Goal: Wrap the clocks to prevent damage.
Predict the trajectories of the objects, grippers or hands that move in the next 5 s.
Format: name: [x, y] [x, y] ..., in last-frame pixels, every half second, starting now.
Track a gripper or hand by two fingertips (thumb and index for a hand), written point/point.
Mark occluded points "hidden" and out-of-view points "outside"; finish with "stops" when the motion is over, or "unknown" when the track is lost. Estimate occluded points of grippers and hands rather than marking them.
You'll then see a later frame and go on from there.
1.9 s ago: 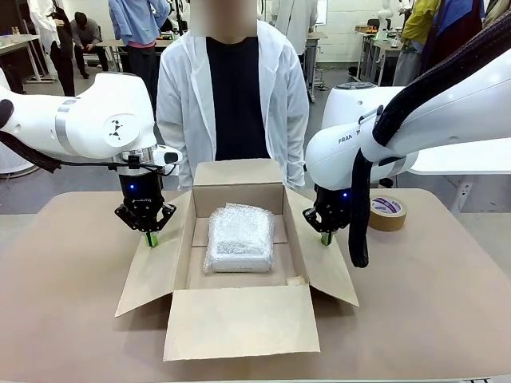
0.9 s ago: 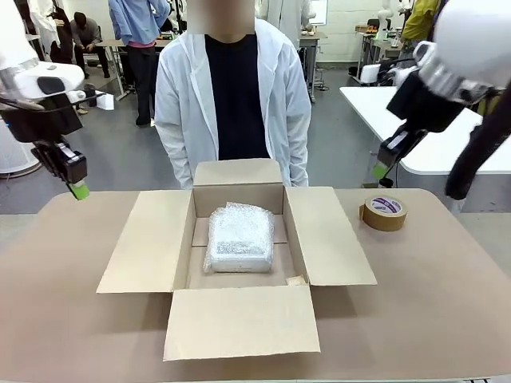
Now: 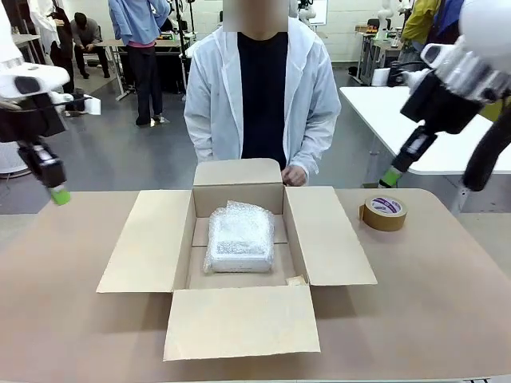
hand on the left: outside outside outside outside [192, 188]/[189, 200] [183, 282]/[165, 315] [194, 224]/[180, 265] [225, 213]/[203, 243] [232, 215]/[208, 242] stops
hand on the right: [283, 176]/[287, 183] [275, 165]/[279, 176] [266, 176]/[270, 184] [258, 184]/[262, 190] [257, 184]/[260, 191] [255, 184]/[260, 191] [255, 184]/[260, 191] [254, 181]/[263, 185] outside outside outside
robot's left gripper: [53, 203]/[52, 203] outside outside outside [9, 188]/[9, 188] [40, 208]/[40, 208] [31, 206]/[31, 206] stops
robot's right gripper: [397, 183]/[397, 183] [453, 179]/[453, 180] [451, 182]/[451, 182] [446, 173]/[446, 173] [449, 187]/[450, 187] [431, 201]/[431, 201] [436, 199]/[436, 199] stops

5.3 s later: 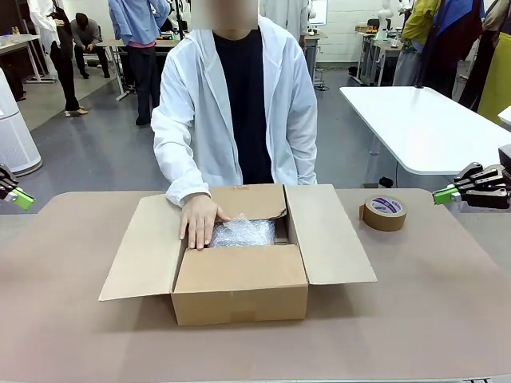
robot's right gripper: [435, 199]/[436, 200] [435, 199]/[436, 200] [415, 224]/[415, 224] [388, 246]/[388, 247] [381, 246]/[381, 247] [380, 247]/[380, 247] [356, 244]/[356, 244] [335, 225]/[335, 225] [323, 196]/[323, 196] [293, 208]/[293, 209] [284, 219]/[284, 219]

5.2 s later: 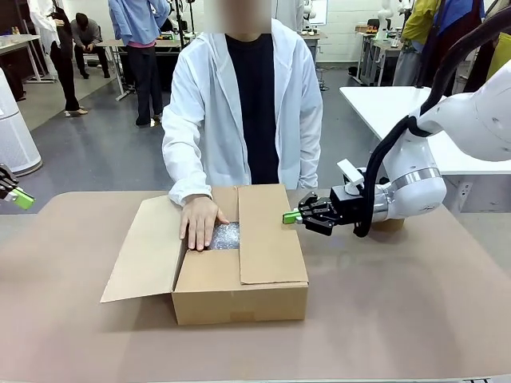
hand on the left: [229, 223]/[207, 245] [222, 163]/[215, 170] outside outside outside outside outside outside outside outside outside
robot's left gripper: [31, 206]/[31, 206] [31, 206]/[31, 206] [31, 206]/[31, 206] [31, 206]/[31, 206] [44, 217]/[44, 217] [94, 248]/[94, 248] [117, 241]/[117, 241] [126, 238]/[126, 238] [130, 229]/[130, 229] [152, 216]/[153, 216] [172, 222]/[172, 222]

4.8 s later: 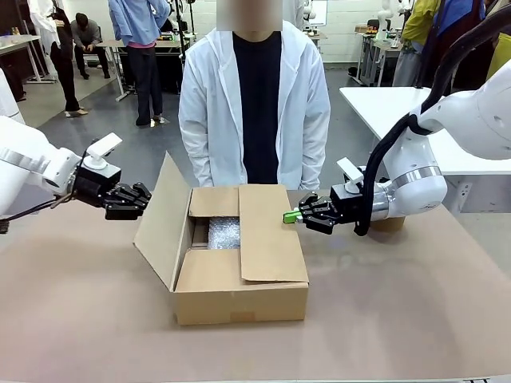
roll of brown packing tape: [385, 213] [385, 213] [385, 213] [385, 213] [385, 213] [371, 204] [311, 168] [282, 173] [252, 178] [237, 190] [236, 199]
hand on the left: outside outside outside outside outside [231, 180]/[227, 188] [255, 158]/[252, 165] [247, 176]/[246, 185] [239, 195]/[240, 205] [236, 241]/[237, 252] [241, 278]/[240, 291]
hand on the right: outside outside outside outside [321, 182]/[325, 188] [359, 188]/[369, 196] [305, 150]/[318, 169] [275, 153]/[289, 170] [245, 155]/[260, 172] [233, 166]/[246, 181] [234, 178]/[248, 192]
robot's left gripper: [166, 218]/[166, 218] [183, 224]/[183, 224] [196, 227]/[196, 227] stops

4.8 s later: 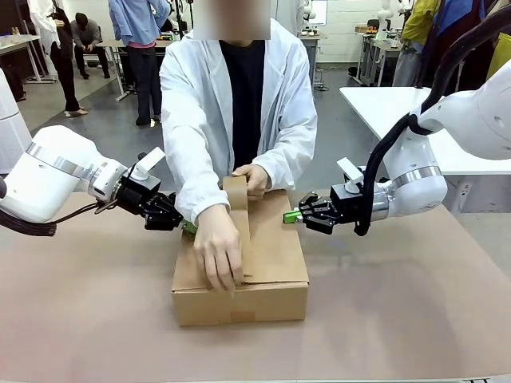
roll of brown packing tape: [236, 197] [238, 203] [237, 204] [237, 202] [235, 179] [234, 166] [235, 175] [236, 186] [237, 189] [250, 191] [313, 195]
hand on the left: [240, 271]/[240, 282] [242, 290]/[241, 304] [259, 285]/[247, 303] [271, 278]/[250, 306] [272, 275]/[250, 307] [272, 275]/[250, 307] [272, 273]/[250, 307] [272, 270]/[254, 300] [265, 235]/[253, 259] [254, 183]/[254, 200] [257, 191]/[253, 201]
hand on the right: [233, 174]/[245, 188] [236, 184]/[252, 199] [235, 185]/[251, 201] [235, 179]/[248, 196] [232, 157]/[243, 169] [229, 145]/[241, 156] [233, 157]/[243, 166] [235, 170]/[244, 177] [236, 173]/[244, 181] [247, 173]/[255, 182] [301, 186]/[312, 191]

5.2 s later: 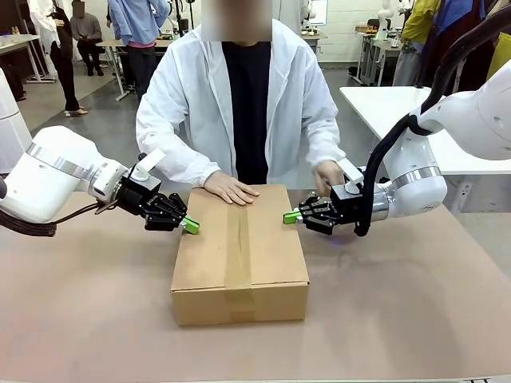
brown cardboard box: [240, 255] [240, 255] [240, 255] [240, 255] [240, 255] [240, 255] [240, 251] [241, 231] [242, 211] [260, 188] [327, 160]
roll of brown packing tape: [339, 197] [354, 214] stops
hand on the left: [258, 194]/[252, 201] [257, 195]/[249, 202] [231, 173]/[225, 180] outside outside outside [209, 164]/[203, 171] [210, 156]/[202, 166] [212, 148]/[201, 162] [225, 138]/[215, 156] [273, 124]/[273, 144]
hand on the right: [323, 191]/[335, 195] [331, 201]/[344, 203] outside outside outside outside [279, 167]/[283, 175] [280, 158]/[289, 169] [281, 149]/[295, 164] [289, 137]/[307, 153] [319, 117]/[332, 124]
robot's left gripper: [198, 230]/[198, 230] [198, 230]/[198, 230] [198, 230]/[198, 230] [196, 225]/[196, 225] [165, 185]/[165, 185] [117, 174]/[117, 174] [92, 198]/[92, 198] [94, 195]/[94, 195] [94, 195]/[94, 195] [94, 195]/[94, 195] [86, 196]/[95, 189]
robot's right gripper: [284, 219]/[285, 219] [284, 219]/[285, 219] [284, 219]/[285, 219] [285, 216]/[285, 216] [300, 198]/[300, 198] [336, 192]/[336, 192] [351, 177]/[351, 177] [349, 180]/[349, 181] [348, 180]/[348, 181] [349, 180]/[349, 181] [350, 172]/[352, 190]

